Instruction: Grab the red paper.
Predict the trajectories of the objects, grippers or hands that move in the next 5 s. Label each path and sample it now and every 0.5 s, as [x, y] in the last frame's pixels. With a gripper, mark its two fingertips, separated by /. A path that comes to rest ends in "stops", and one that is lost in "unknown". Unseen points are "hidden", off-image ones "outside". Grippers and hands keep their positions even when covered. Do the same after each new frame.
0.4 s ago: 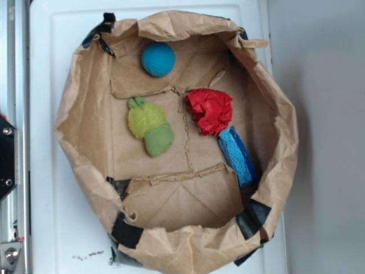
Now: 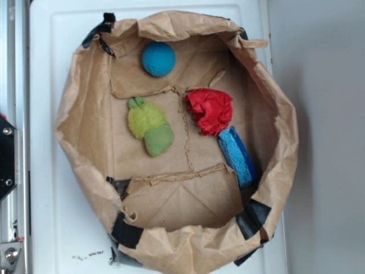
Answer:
black robot gripper: outside outside [94, 111]/[140, 117] [90, 108]/[136, 114] [86, 106]/[132, 111] [138, 101]/[183, 108] [163, 86]/[204, 92] [170, 87]/[210, 94] [182, 94]/[220, 100] [195, 107]/[229, 108] [199, 111]/[221, 111]

